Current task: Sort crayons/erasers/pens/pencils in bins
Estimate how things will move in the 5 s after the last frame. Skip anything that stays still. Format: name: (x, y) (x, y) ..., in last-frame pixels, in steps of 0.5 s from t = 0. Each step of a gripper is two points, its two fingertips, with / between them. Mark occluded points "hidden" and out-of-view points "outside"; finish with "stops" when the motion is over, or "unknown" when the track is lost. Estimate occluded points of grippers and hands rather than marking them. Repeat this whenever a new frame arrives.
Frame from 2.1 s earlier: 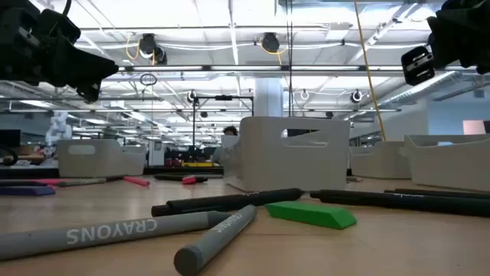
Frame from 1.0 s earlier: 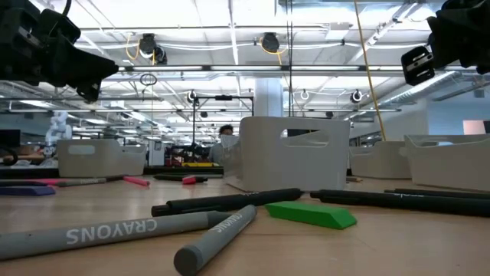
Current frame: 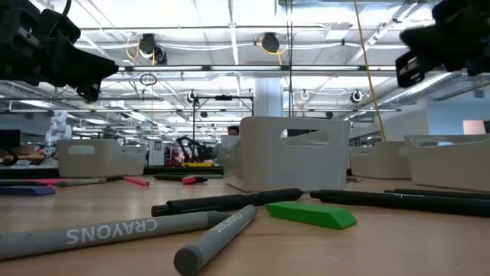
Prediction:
black pen: (452, 195) (452, 195) (452, 195) (452, 195) (455, 195) (459, 195) (459, 146) (453, 90) hidden hidden hidden
robot's right gripper: (404, 40)/(403, 41) (395, 39)/(395, 39) (440, 61)/(429, 68) (479, 179)/(467, 176) outside/(485, 203) outside (444, 105)/(442, 107) (452, 96)/(453, 95) (487, 161)/(488, 159) (452, 120)/(453, 121) outside

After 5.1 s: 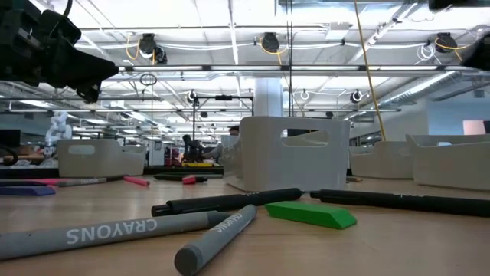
black pen: (411, 202) (409, 200) (407, 201) (411, 183) (411, 107) hidden hidden hidden hidden hidden hidden
robot's right gripper: outside outside outside outside (464, 66)/(460, 70) outside outside outside (474, 49)/(451, 60) (290, 65)/(273, 73) (204, 89)/(185, 89)

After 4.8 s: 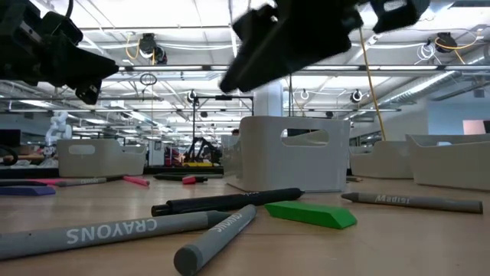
black pen: (227, 202) (227, 202) (228, 202) (236, 167) (252, 82) (288, 22) (403, 65) (475, 97) hidden hidden hidden
robot's right gripper: (240, 83)/(224, 85) (246, 156)/(222, 154) (277, 206)/(257, 201) (285, 217)/(277, 215) (252, 153)/(246, 152) (289, 3)/(287, 5) (410, 68)/(410, 70) outside outside (467, 121)/(473, 122) (402, 95)/(406, 96)

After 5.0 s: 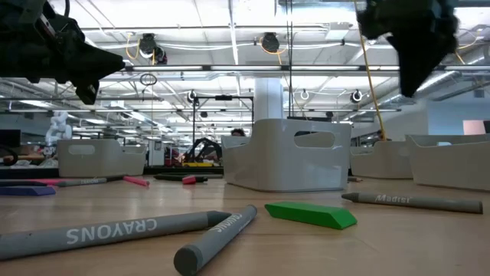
black pen: (181, 178) (181, 178) (181, 178) (181, 178) (181, 178) (181, 178) (181, 178) (181, 178) (183, 168) (190, 145) (197, 121)
robot's left gripper: (127, 67)/(124, 62) (127, 66)/(124, 61) (128, 59)/(126, 54) (129, 57)/(127, 53) (131, 111)/(132, 107) (139, 127)/(139, 124) (172, 123)/(172, 122) (180, 157)/(174, 158) (174, 181)/(169, 182) (170, 184)/(169, 184) (194, 123)/(194, 123)
robot's right gripper: (402, 95)/(406, 96) (311, 85)/(316, 88) (269, 99)/(276, 102) (217, 121)/(225, 124) (230, 144)/(236, 144) (228, 151)/(232, 151) (232, 97)/(234, 98) (286, 85)/(284, 87) (296, 78)/(293, 83) (299, 75)/(294, 79) (287, 42)/(283, 47)

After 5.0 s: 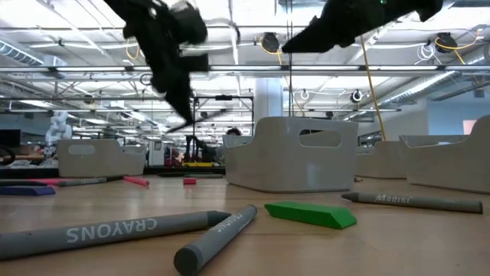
black pen: (197, 121) (254, 49) (272, 34) (281, 31) (305, 48) (337, 72) (413, 95) hidden hidden hidden hidden
robot's left gripper: (194, 123)/(194, 123) (256, 51)/(256, 51) (270, 40)/(270, 40) (281, 38)/(281, 37) (282, 35)/(284, 34) (235, 53)/(237, 48) (195, 81)/(201, 80) (196, 82)/(202, 81) (197, 81)/(203, 81) (209, 100)/(219, 99) (219, 128)/(229, 126)
robot's right gripper: (287, 42)/(283, 47) (273, 31)/(278, 41) (276, 16)/(282, 25) (278, 12)/(282, 19) (280, 17)/(281, 18) (288, 50)/(288, 51) (403, 99)/(404, 100) (470, 154)/(474, 154) (464, 150)/(473, 149) (369, 100)/(373, 100) (311, 78)/(314, 80)

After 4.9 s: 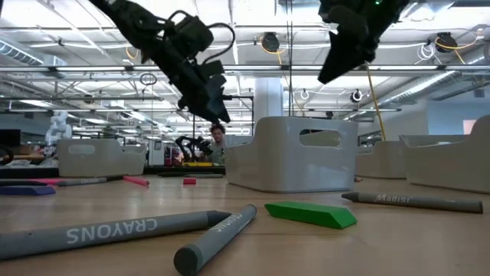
black pen: (191, 176) (191, 176) (191, 176) (191, 176) (192, 162) (241, 76) (268, 44) (281, 46) (287, 41) (292, 42) (292, 47)
robot's left gripper: (220, 123)/(230, 121) (215, 143)/(226, 141) (190, 169)/(202, 169) (180, 176)/(186, 176) (183, 168)/(185, 168) (241, 74)/(241, 73) (245, 37)/(244, 39) (279, 44)/(277, 47) (284, 37)/(282, 40) (288, 35)/(286, 38) (289, 37)/(287, 40)
robot's right gripper: (319, 81)/(321, 82) (297, 78)/(300, 79) (298, 80)/(300, 81) (297, 80)/(299, 81) (295, 74)/(296, 78) (277, 46)/(280, 55) (304, 31)/(302, 52) (294, 16)/(292, 42) (294, 27)/(292, 52) (291, 43)/(290, 65) (289, 50)/(289, 55)

